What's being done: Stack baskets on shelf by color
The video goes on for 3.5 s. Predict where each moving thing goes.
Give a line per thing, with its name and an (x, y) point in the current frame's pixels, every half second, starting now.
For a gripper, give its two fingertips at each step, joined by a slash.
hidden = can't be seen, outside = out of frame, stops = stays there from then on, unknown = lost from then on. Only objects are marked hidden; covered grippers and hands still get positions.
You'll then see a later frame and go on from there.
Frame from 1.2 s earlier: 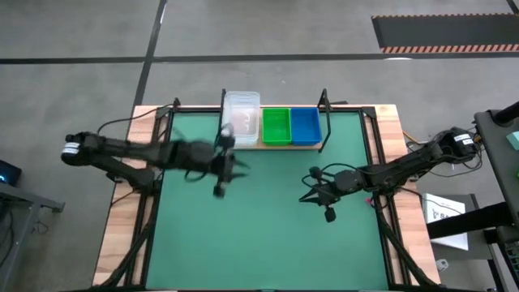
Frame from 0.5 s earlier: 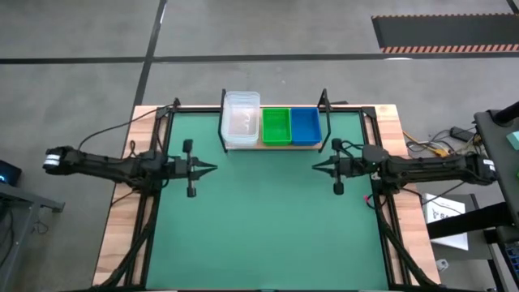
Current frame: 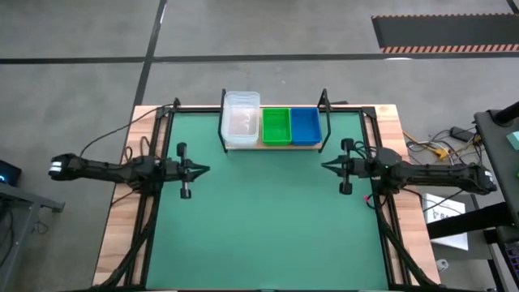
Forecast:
robot's left gripper: (210, 168)/(210, 168) (207, 166)/(207, 167) (210, 168)/(210, 168) (212, 170)/(212, 170) (213, 171)/(213, 171) (214, 172)/(214, 173) (216, 174)/(216, 175) (218, 178)/(218, 178)
robot's right gripper: (323, 164)/(323, 164) (338, 165)/(338, 165) (337, 167)/(337, 167) (329, 174)/(329, 174) stops

